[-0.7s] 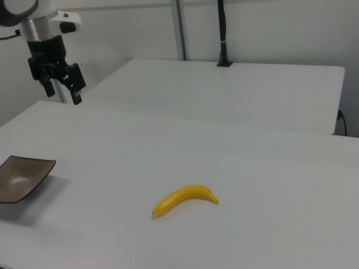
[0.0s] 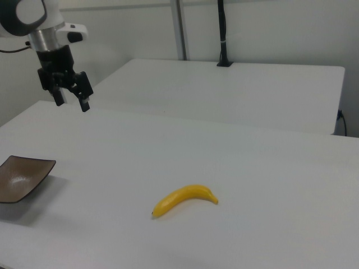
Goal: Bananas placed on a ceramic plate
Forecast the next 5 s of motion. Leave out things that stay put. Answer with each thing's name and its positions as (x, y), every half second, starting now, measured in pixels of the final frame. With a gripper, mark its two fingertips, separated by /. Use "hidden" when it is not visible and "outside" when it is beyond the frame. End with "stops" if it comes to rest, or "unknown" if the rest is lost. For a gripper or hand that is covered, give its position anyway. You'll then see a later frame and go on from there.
yellow banana: (183, 196) (183, 196) (183, 196) (183, 196) (183, 196) (183, 196) (184, 196) (185, 196) (180, 191) (161, 172) (141, 153)
gripper: (87, 111)/(63, 106) (133, 122)/(113, 114) (165, 153)/(146, 142) (177, 182)/(159, 170) (185, 191)/(167, 179) (187, 193)/(170, 182) (188, 197)/(173, 186) (189, 199)/(177, 191) (185, 199)/(179, 195) (180, 194)/(174, 190) (152, 164)/(145, 161)

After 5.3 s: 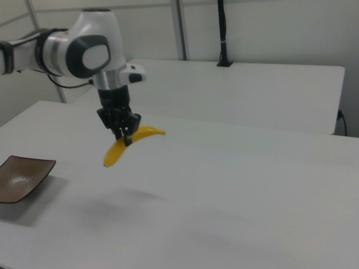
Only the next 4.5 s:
yellow banana: (128, 141) (86, 142) (43, 143) (21, 160) (15, 173) (16, 181) stops
gripper: (130, 146)/(122, 144) (82, 133)/(74, 132) (42, 143)/(35, 142) (13, 167)/(8, 166) (15, 178)/(10, 177) (15, 181)/(8, 180) (28, 157)/(16, 152) (50, 125)/(41, 118) (93, 117)/(76, 108) (107, 111)/(82, 107)

